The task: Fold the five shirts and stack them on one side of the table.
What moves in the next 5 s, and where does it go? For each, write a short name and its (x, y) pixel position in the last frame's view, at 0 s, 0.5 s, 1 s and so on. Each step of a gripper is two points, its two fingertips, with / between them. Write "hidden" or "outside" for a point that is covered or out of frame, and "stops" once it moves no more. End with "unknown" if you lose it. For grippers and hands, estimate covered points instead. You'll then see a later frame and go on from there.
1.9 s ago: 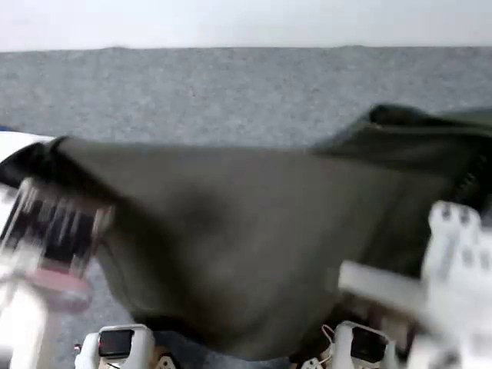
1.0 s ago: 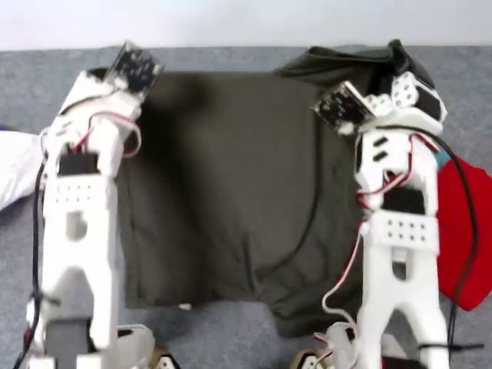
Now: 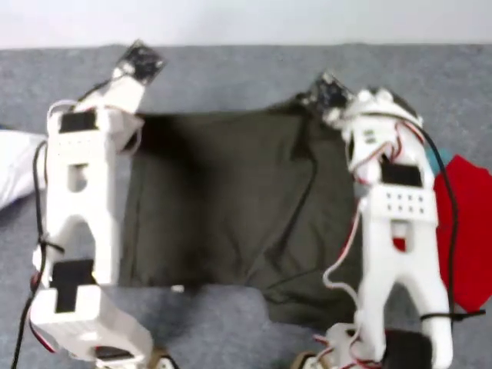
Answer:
dark olive T-shirt: (255, 201) (251, 189) (251, 178) (248, 194) (244, 220) (244, 230) (244, 232) stops
left gripper: (128, 123)/(134, 127) (108, 98)/(114, 102) (106, 86)/(111, 90) (108, 110)/(114, 114) (110, 161)/(114, 165) (121, 208)/(126, 211) (120, 228)/(125, 231) (116, 227)/(121, 236) (111, 227)/(118, 241) (107, 213)/(118, 226) (131, 196)/(144, 197)
right gripper: (355, 108)/(361, 108) (361, 98)/(367, 98) (363, 68)/(369, 68) (342, 96)/(348, 96) (331, 162)/(337, 162) (326, 219)/(332, 217) (328, 253)/(334, 249) (329, 262)/(338, 255) (329, 272)/(342, 262) (326, 244)/(342, 234) (315, 197)/(334, 191)

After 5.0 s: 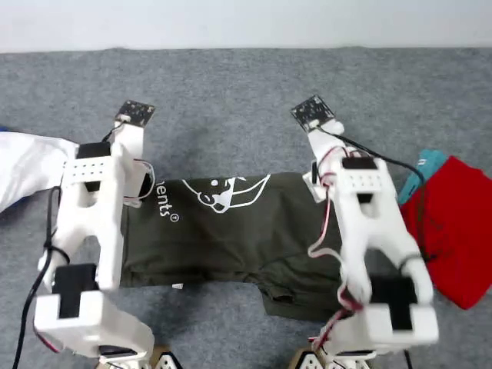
left gripper: (131, 196)/(144, 197) (122, 197)/(131, 197) (122, 193)/(129, 193) (128, 187)/(134, 187) (107, 173)/(115, 172) (96, 147)/(107, 147) (139, 153)/(152, 155) (218, 193)/(230, 202) (282, 243)/(289, 260) (299, 282)/(301, 304) (299, 295)/(300, 313)
right gripper: (315, 197)/(334, 191) (325, 191)/(335, 188) (322, 191)/(330, 188) (313, 193)/(320, 191) (320, 192)/(327, 189) (331, 181)/(344, 177) (355, 184)/(374, 181) (402, 219)/(423, 220) (442, 269)/(461, 273) (436, 298)/(455, 303) (435, 304)/(455, 310)

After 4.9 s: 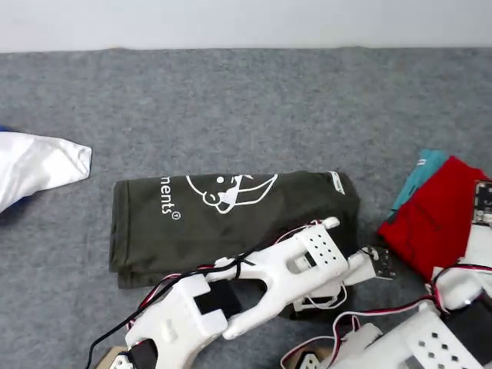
dark olive T-shirt: (244, 234) (244, 234) (242, 232) (233, 224) stops
left gripper: (299, 294)/(300, 316) (300, 296)/(301, 301) (309, 277)/(311, 282) (286, 229)/(290, 234) (268, 209)/(273, 213) (267, 209)/(272, 213) (268, 219)/(274, 225) (257, 227)/(266, 236) (259, 206)/(271, 216) (196, 177)/(211, 185) (129, 201)/(150, 203)
right gripper: (434, 304)/(454, 309) (440, 306)/(459, 311) (443, 307)/(462, 314) (443, 307)/(462, 314) (443, 307)/(462, 314) (443, 307)/(462, 314) (443, 307)/(462, 314) (443, 307)/(462, 314) (443, 307)/(462, 314) (443, 307)/(462, 314) (423, 297)/(444, 302)

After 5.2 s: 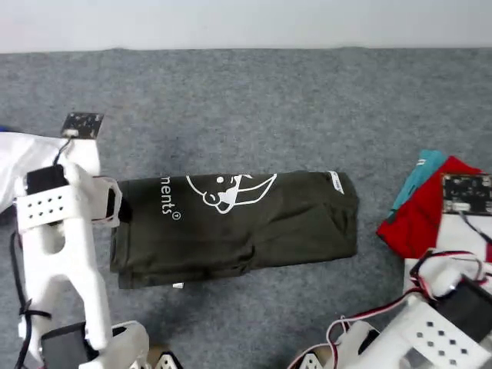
dark olive T-shirt: (233, 224) (233, 224) (230, 224) (230, 223) (250, 221) (276, 220) (286, 219) stops
left gripper: (104, 217)/(128, 215) (111, 236)/(142, 233) (114, 231)/(120, 230) (132, 215)/(138, 215) (186, 199)/(192, 200) (264, 191)/(270, 195) (308, 186)/(315, 191) (304, 178)/(315, 188) (265, 193)/(277, 202) (290, 229)/(301, 240) (279, 213)/(291, 224)

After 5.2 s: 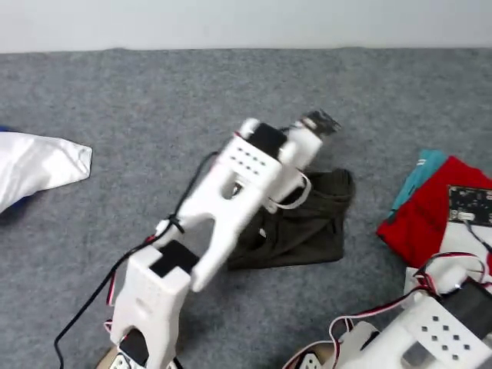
dark olive T-shirt: (288, 218) (288, 218) (288, 218) (290, 216) (295, 219) (301, 224) (302, 231) stops
left gripper: (269, 201)/(282, 211) (271, 206)/(281, 215) (310, 230)/(315, 236) (309, 219)/(313, 224) (306, 220)/(311, 226) (309, 236)/(314, 241) (329, 250)/(335, 261) (341, 263)/(347, 278) (343, 267)/(348, 282) (340, 266)/(345, 279) (343, 273)/(348, 286)

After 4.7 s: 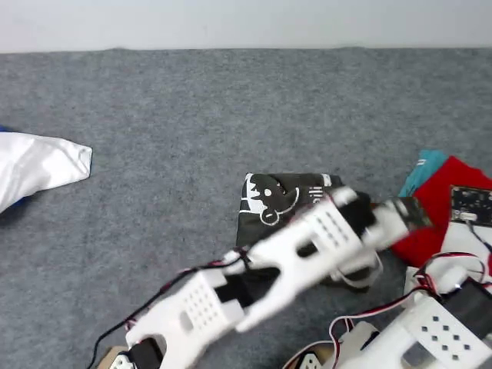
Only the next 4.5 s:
left gripper: (338, 265)/(344, 278) (347, 278)/(352, 291) (297, 221)/(305, 230) (257, 177)/(268, 184) (237, 161)/(248, 166) (220, 158)/(231, 163) (210, 159)/(221, 163) stops
right gripper: (414, 298)/(434, 302) (415, 298)/(436, 302) (410, 295)/(430, 299) (406, 293)/(427, 297) (406, 293)/(427, 297) (384, 268)/(406, 270) (363, 232)/(385, 232) (352, 201)/(371, 201) (344, 190)/(357, 189) (338, 181)/(345, 180)

